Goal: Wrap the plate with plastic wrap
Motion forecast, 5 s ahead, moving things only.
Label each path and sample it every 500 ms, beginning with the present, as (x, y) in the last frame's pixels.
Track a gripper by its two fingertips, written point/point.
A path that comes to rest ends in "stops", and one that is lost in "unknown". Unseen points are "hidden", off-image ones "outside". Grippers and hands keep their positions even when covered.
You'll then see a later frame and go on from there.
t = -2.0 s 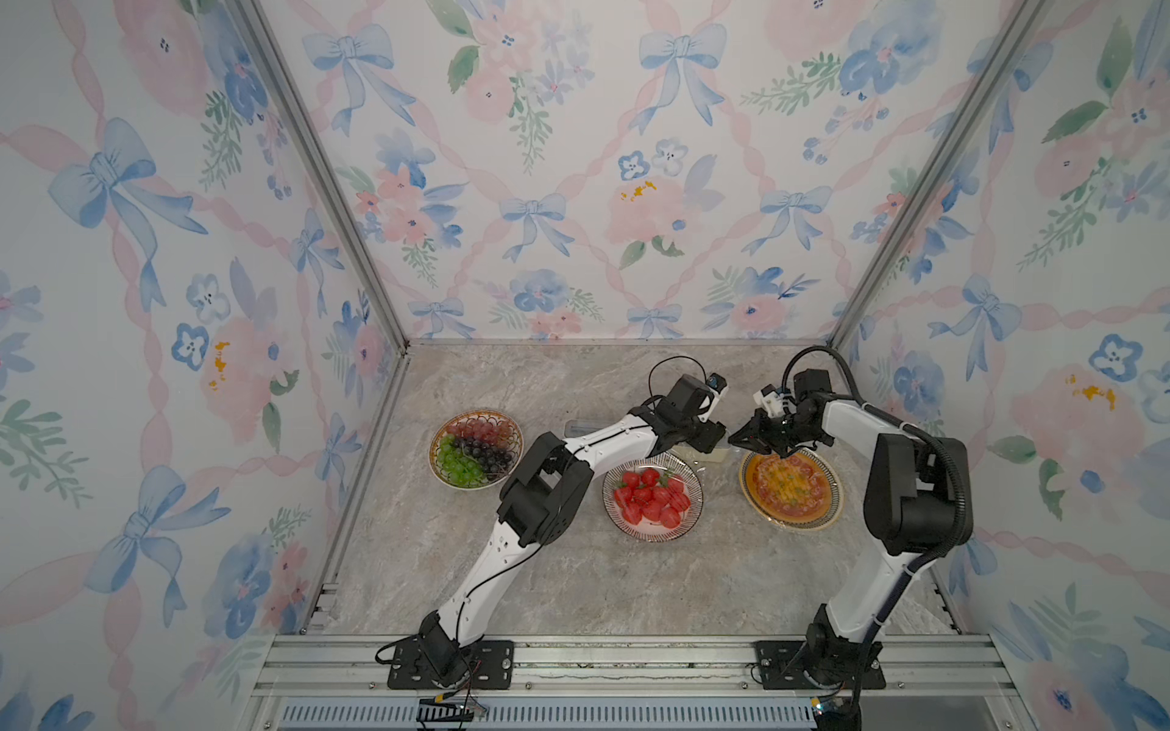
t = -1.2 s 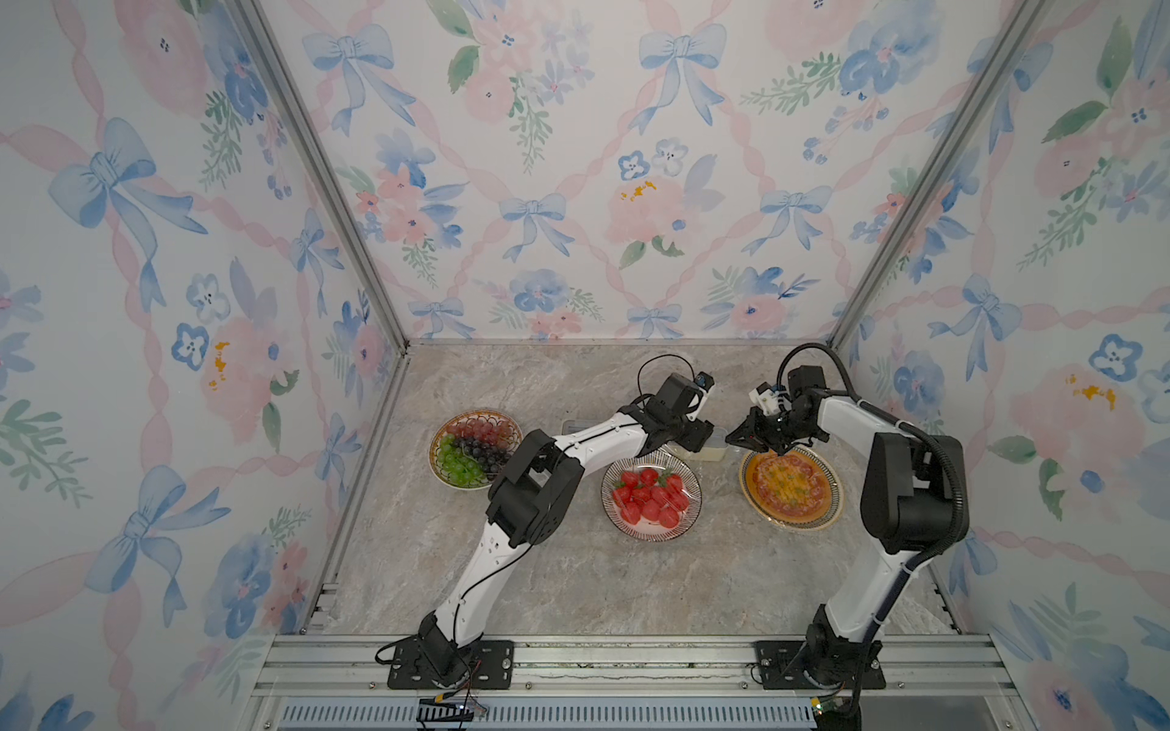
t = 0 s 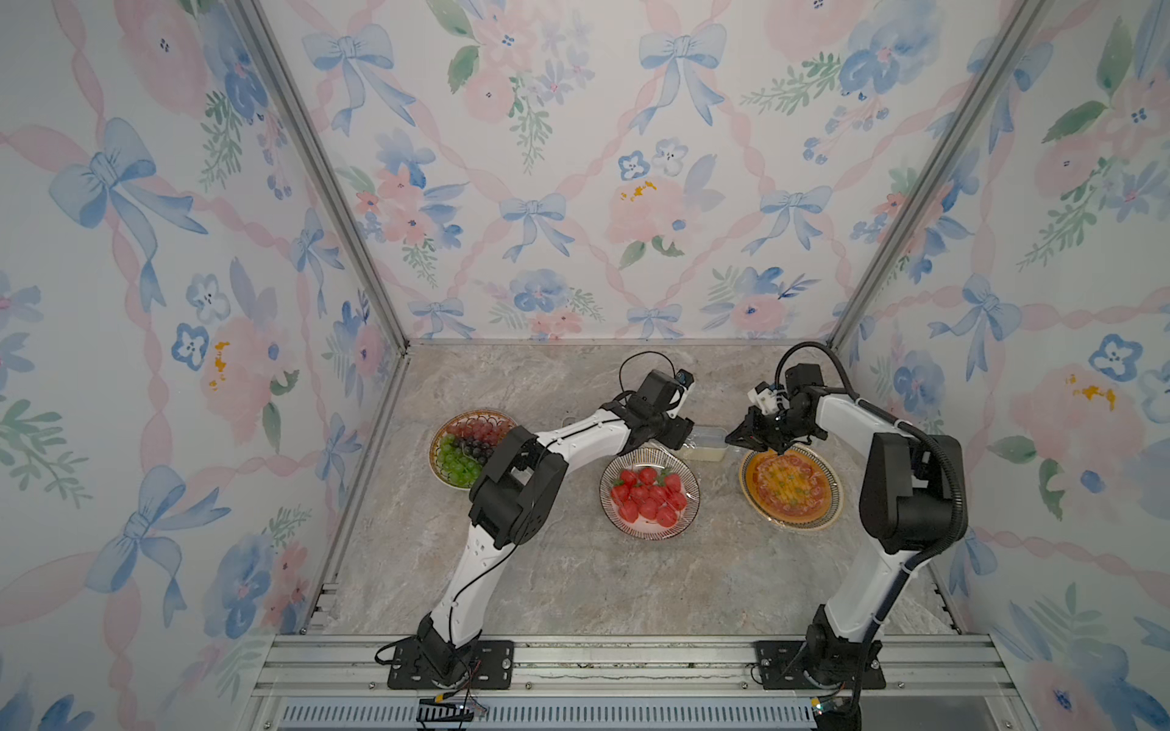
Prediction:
long plastic wrap dispenser: (645, 437) (645, 437) (645, 437) (645, 437) (645, 437) (645, 437) (645, 437) (645, 437) (645, 437) (648, 432) (656, 411)
robot's left gripper: (666, 414)/(690, 429) (653, 413)/(678, 428) (637, 410)/(662, 424) (609, 405)/(635, 417) (593, 403)/(620, 415) (580, 403)/(606, 414) (553, 398)/(580, 407) (544, 388)/(576, 397) (543, 418)/(580, 420) (571, 425)/(602, 419) (566, 401)/(596, 399)
robot's right gripper: (727, 443)/(728, 444) (727, 444)/(728, 444) (726, 444)/(728, 445) (726, 444)/(727, 445) (726, 444)/(728, 445) (726, 444)/(728, 445) (727, 444)/(728, 445) (726, 440)/(735, 445) (704, 435)/(730, 450) (683, 431)/(705, 451) (697, 412)/(721, 426)

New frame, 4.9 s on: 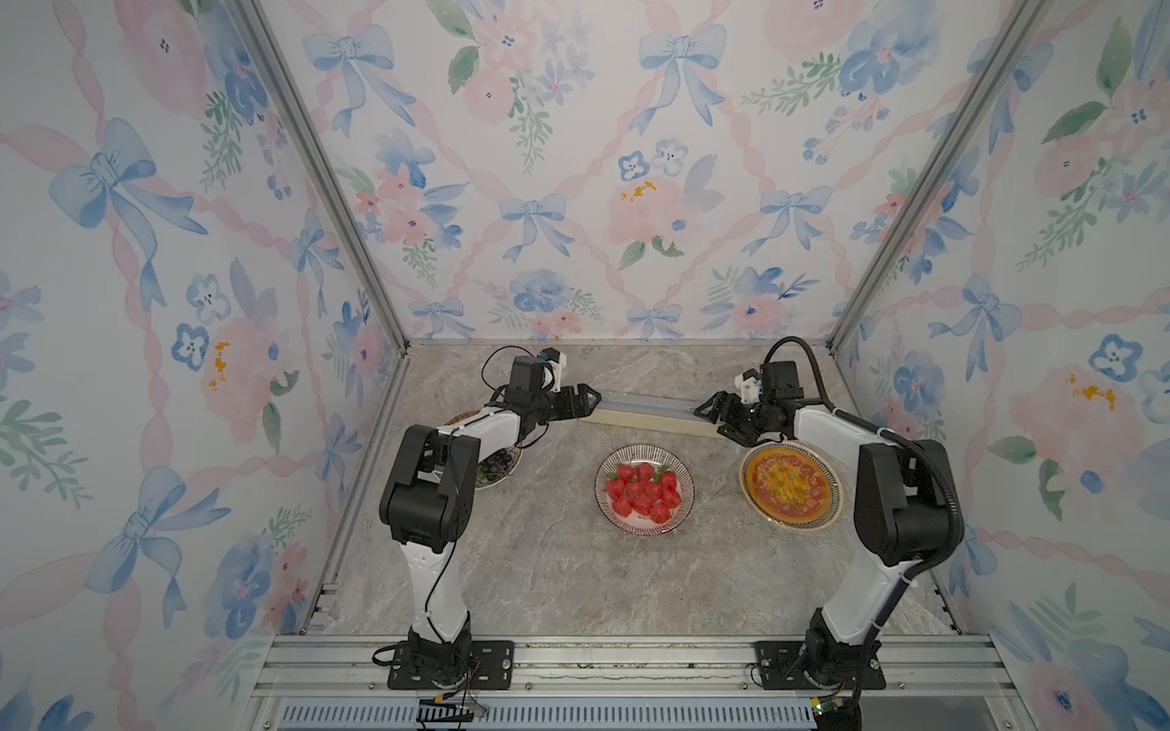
glass plate of strawberries: (645, 490) (645, 490) (645, 490) (646, 500) (647, 510) stops
robot's left gripper: (571, 402)/(601, 397) (598, 427)/(623, 438) (607, 453)/(631, 463) (608, 473)/(629, 482) (605, 492)/(626, 498) (606, 503)/(626, 506) (582, 470)/(606, 472) (566, 500)/(592, 496) (562, 515)/(587, 509) (576, 541)/(602, 534) (583, 555)/(609, 548)
robot's right gripper: (695, 412)/(717, 429) (652, 429)/(674, 431) (648, 449)/(671, 450) (655, 468)/(678, 470) (660, 487)/(683, 493) (658, 499)/(677, 511) (682, 492)/(710, 505) (665, 501)/(695, 512) (652, 500)/(684, 508) (629, 464)/(654, 460) (610, 469)/(631, 466)

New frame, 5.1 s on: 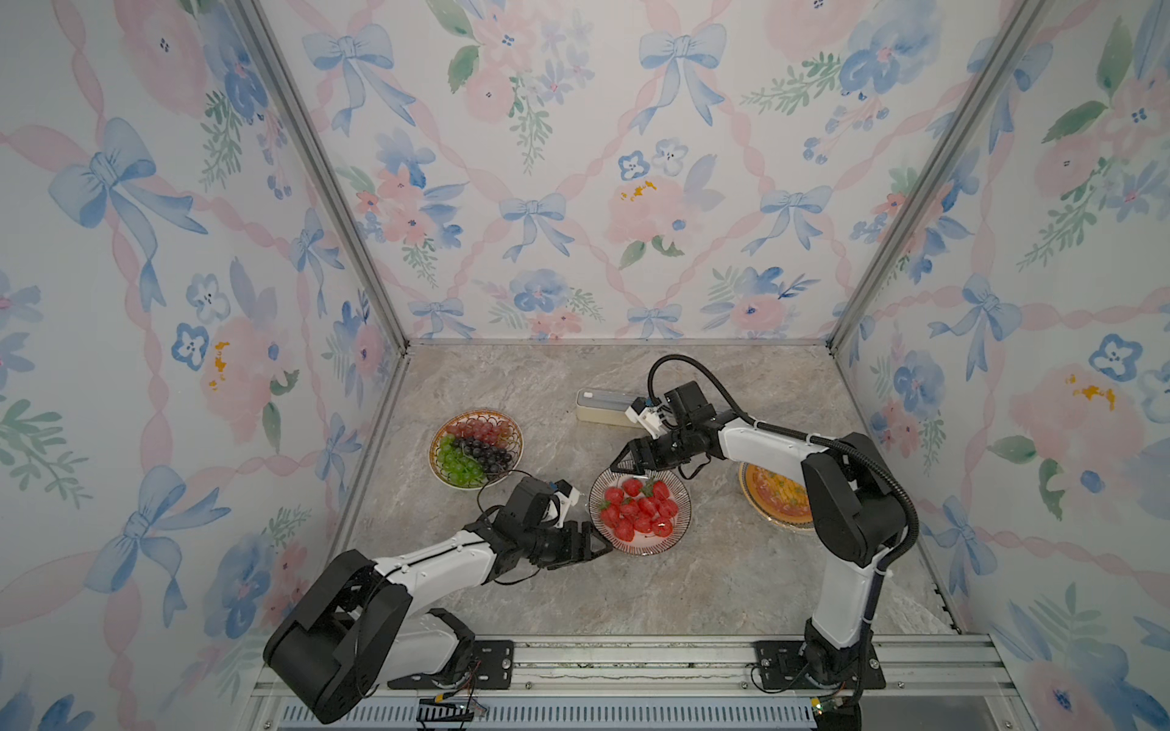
robot's left gripper: (585, 555)/(611, 548) (604, 561)/(626, 554) (611, 561)/(632, 553) (622, 542)/(644, 533) (613, 530)/(635, 521) (598, 536)/(622, 528) (612, 553)/(637, 547) (625, 551)/(650, 545) stops
robot's right gripper: (613, 467)/(634, 464) (612, 449)/(631, 445) (614, 465)/(630, 460) (636, 470)/(653, 468) (658, 465)/(678, 469) (630, 459)/(650, 456) (630, 469)/(648, 466) (672, 455)/(699, 457) (698, 495)/(734, 512) (668, 508)/(705, 528) (675, 490)/(709, 516)

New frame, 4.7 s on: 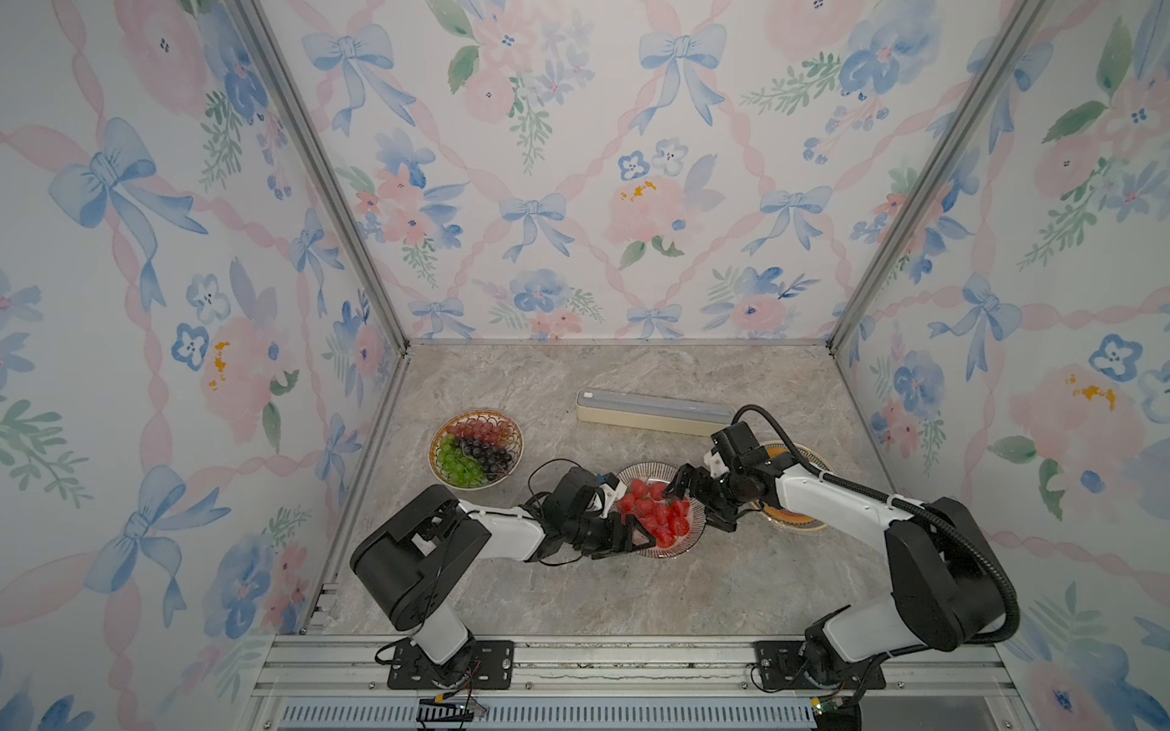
glass plate of strawberries: (656, 510) (656, 507) (653, 502) (650, 499) (662, 502) (695, 512) (717, 520) stops
robot's left gripper: (630, 549)/(655, 544) (630, 548)/(655, 543) (630, 546)/(655, 541) (593, 532)/(624, 524) (605, 493)/(637, 487) (655, 509)/(688, 510) (671, 524)/(705, 528) (590, 458)/(624, 456) (427, 431)/(446, 417) (409, 459)/(422, 448) (428, 459)/(432, 455)
robot's right gripper: (663, 495)/(697, 519) (681, 497)/(717, 523) (659, 494)/(691, 523) (694, 481)/(728, 509) (712, 461)/(749, 480) (727, 467)/(767, 486) (729, 468)/(770, 486) (714, 453)/(756, 466) (695, 451)/(736, 459) stops

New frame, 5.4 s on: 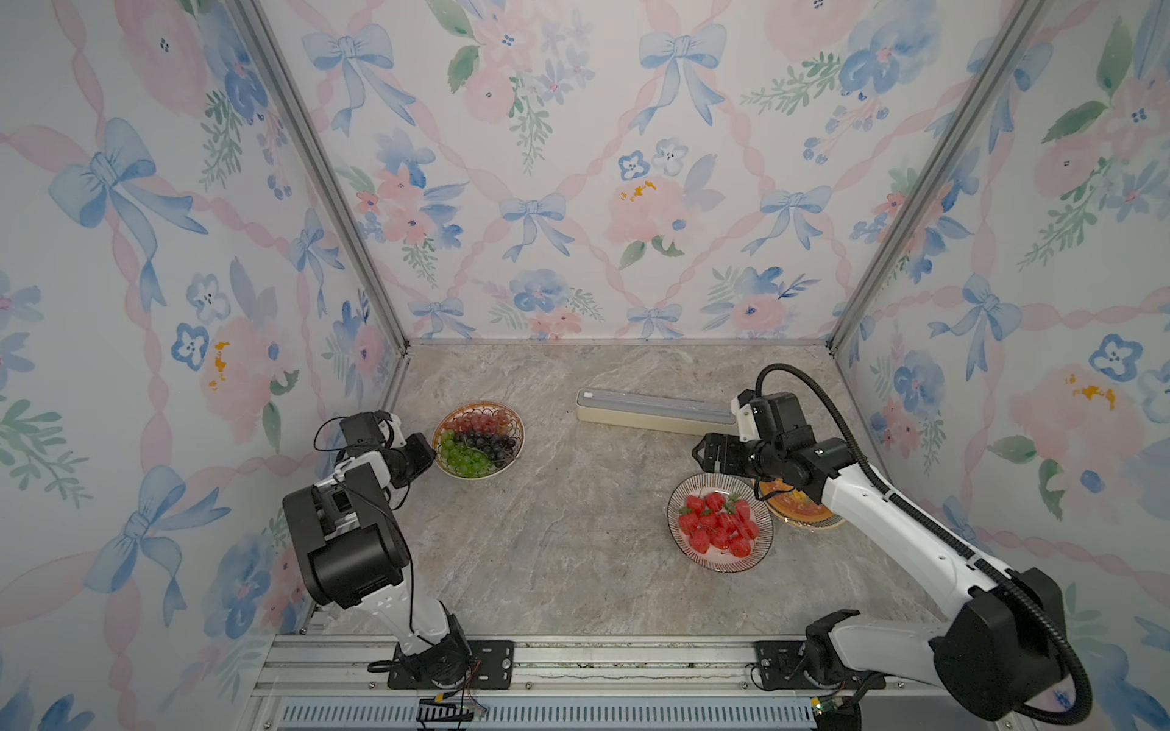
plate of grapes: (479, 440) (485, 440) (490, 442) (525, 458) (596, 474) (610, 461) (611, 461) (611, 461) (611, 462) (609, 467) (607, 471)
long plastic wrap dispenser: (656, 411) (656, 411) (656, 411) (656, 411) (656, 411) (656, 411) (656, 411) (656, 411) (643, 413) (633, 416) (625, 418)
robot's left gripper: (434, 455)/(435, 454) (441, 453)/(444, 451) (442, 453)/(444, 452) (478, 467)/(479, 466) (552, 468)/(554, 468) (562, 457)/(568, 455) (555, 406)/(581, 399) (579, 401)/(603, 395) (572, 404)/(594, 400) (540, 424)/(566, 418) (520, 405)/(546, 399)
robot's right gripper: (695, 452)/(736, 458) (698, 452)/(739, 459) (698, 452)/(739, 459) (717, 443)/(758, 453) (722, 439)/(762, 452) (722, 436)/(760, 452) (726, 412)/(754, 432) (705, 402)/(732, 422) (693, 402)/(721, 418) (673, 405)/(703, 419) (667, 386)/(702, 394)

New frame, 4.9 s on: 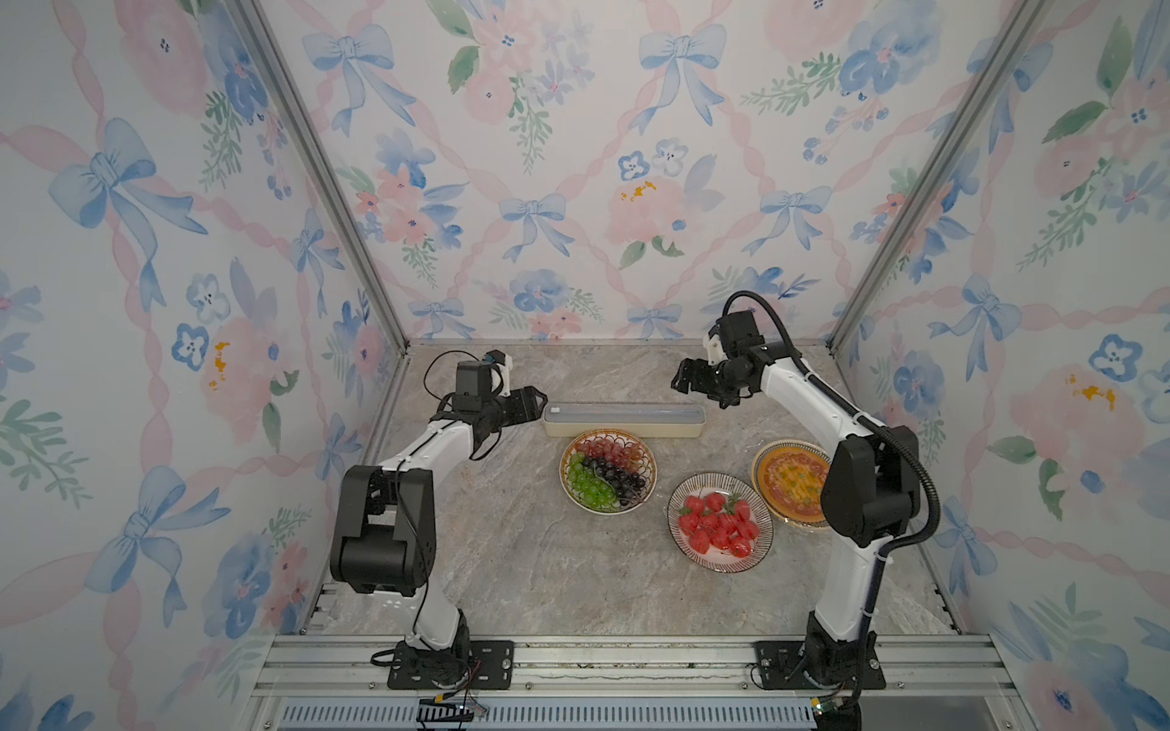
robot's left gripper: (520, 405)/(546, 399) (521, 406)/(547, 400) (523, 409)/(549, 404) (529, 414)/(555, 410) (529, 414)/(554, 410) (525, 405)/(552, 403) (525, 404)/(551, 402) (524, 404)/(551, 403) (524, 404)/(551, 403) (539, 388)/(566, 393) (586, 384)/(610, 399)
robot's right gripper: (672, 385)/(707, 394) (655, 402)/(691, 406) (650, 404)/(686, 407) (630, 400)/(664, 406) (584, 396)/(613, 406) (607, 370)/(630, 378) (672, 390)/(691, 383) (660, 403)/(674, 397) (660, 407)/(667, 404) (662, 403)/(663, 403) (663, 395)/(664, 394)

